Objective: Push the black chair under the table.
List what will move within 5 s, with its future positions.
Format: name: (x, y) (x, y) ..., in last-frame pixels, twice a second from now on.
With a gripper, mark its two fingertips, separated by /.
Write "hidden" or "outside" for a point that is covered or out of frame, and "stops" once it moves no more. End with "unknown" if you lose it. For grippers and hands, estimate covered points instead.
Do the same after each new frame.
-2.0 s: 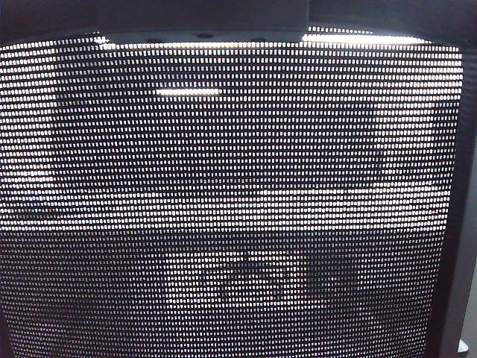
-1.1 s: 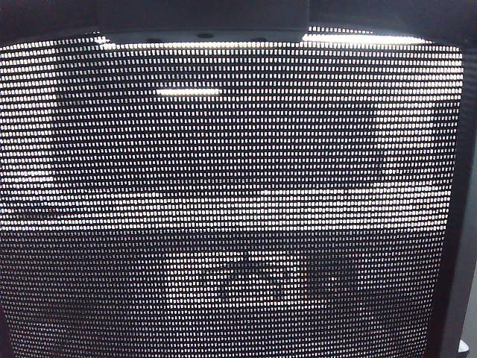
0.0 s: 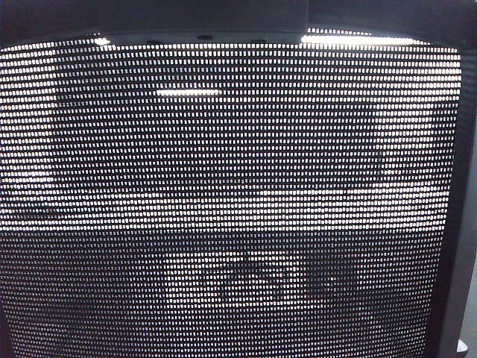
black mesh office chair: (236, 179) (236, 179) (236, 179) (236, 179) (236, 179) (236, 179) (236, 179) (236, 179) (235, 179) (228, 180) (225, 183)
left gripper: outside outside outside outside outside outside outside outside outside (7, 85)/(7, 81) (24, 91)/(23, 87)
right gripper: outside outside outside outside (440, 72)/(434, 59) (445, 69)/(440, 58) (452, 66)/(448, 58) (429, 79)/(425, 71) (430, 79)/(428, 73) (405, 89)/(403, 83) (391, 97)/(389, 93)

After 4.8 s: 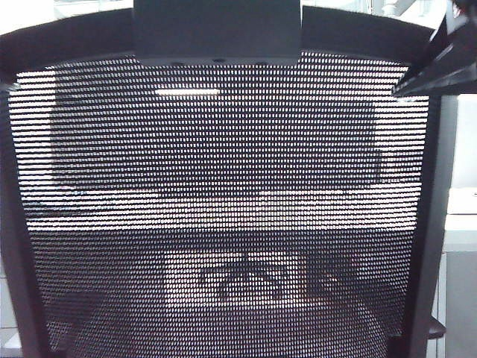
black mesh office chair: (227, 182) (223, 186) (222, 188) (225, 190) (228, 193) stops
left gripper: (17, 89)/(17, 85) (33, 94)/(33, 90) (48, 105)/(47, 100) (64, 115)/(64, 111) (81, 113)/(80, 109) (91, 117)/(91, 112) (101, 119)/(101, 115) (108, 120)/(107, 117) (111, 123)/(110, 119) (102, 67)/(101, 64) (74, 30)/(72, 26)
right gripper: (394, 95)/(392, 91) (387, 99)/(385, 95) (377, 103)/(375, 99) (370, 106)/(369, 101) (364, 108)/(363, 104) (353, 115)/(352, 111) (347, 116)/(347, 112) (339, 121)/(338, 118) (334, 123)/(334, 119) (351, 93)/(351, 89) (374, 59)/(373, 56)

